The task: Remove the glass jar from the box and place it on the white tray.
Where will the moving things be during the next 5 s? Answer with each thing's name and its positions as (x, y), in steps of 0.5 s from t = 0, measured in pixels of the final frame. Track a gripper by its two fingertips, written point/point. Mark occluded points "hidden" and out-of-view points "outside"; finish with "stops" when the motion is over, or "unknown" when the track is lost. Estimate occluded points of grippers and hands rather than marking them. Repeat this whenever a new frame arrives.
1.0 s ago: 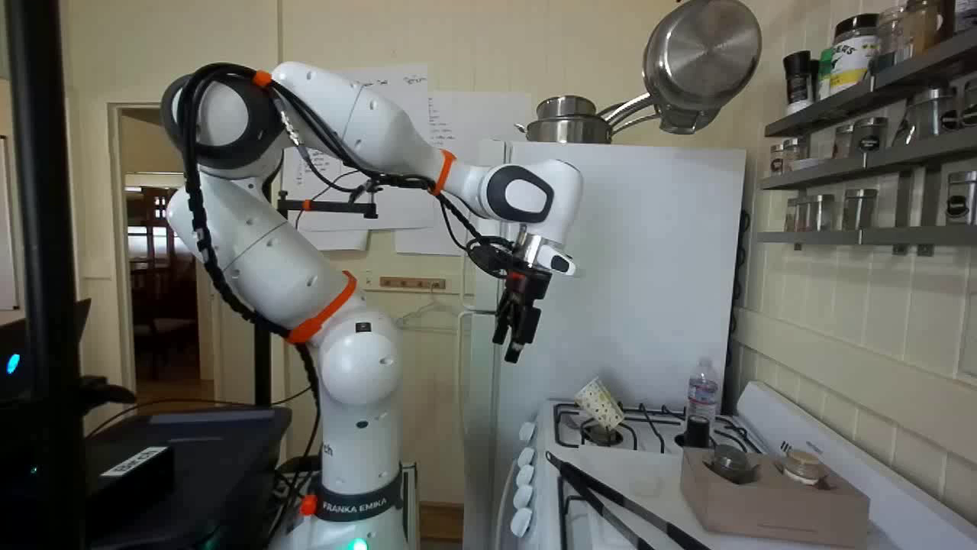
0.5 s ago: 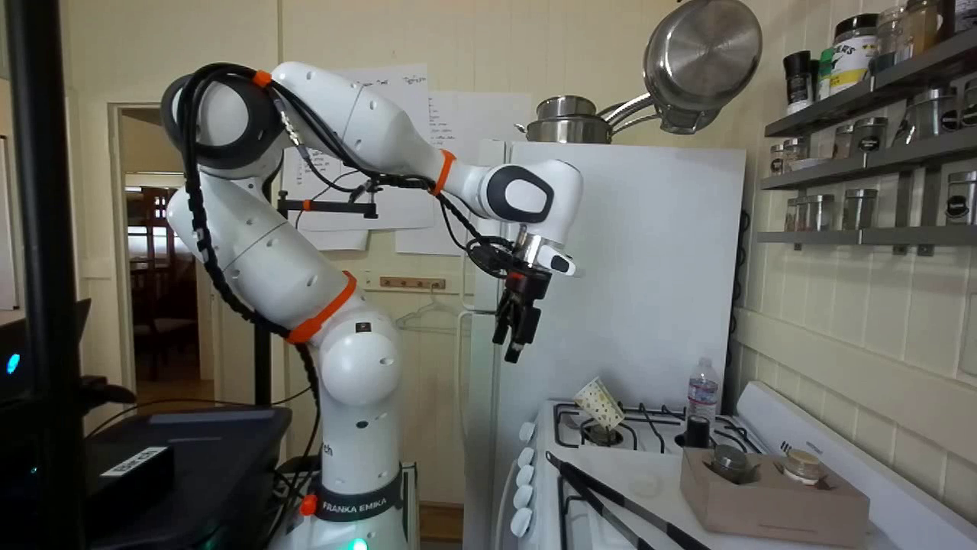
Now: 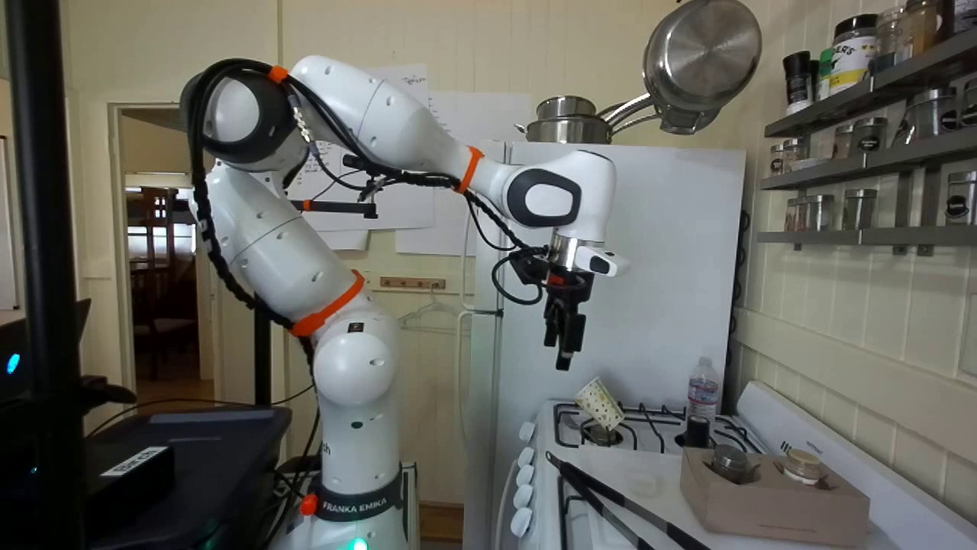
small glass spice jar: (731, 472) (731, 472) (731, 472) (731, 472) (731, 472) (731, 472) (729, 471) (725, 469) (715, 425) (632, 394) (622, 419)
gripper: (561, 371)/(548, 349) (606, 384)/(594, 357) (676, 383)/(657, 357) (717, 421)/(695, 393) (738, 455)/(718, 424) (736, 472)/(720, 442) (734, 479)/(723, 457) (730, 467)/(720, 450) (727, 414)/(715, 406) (636, 376)/(625, 367) (632, 410)/(619, 401)

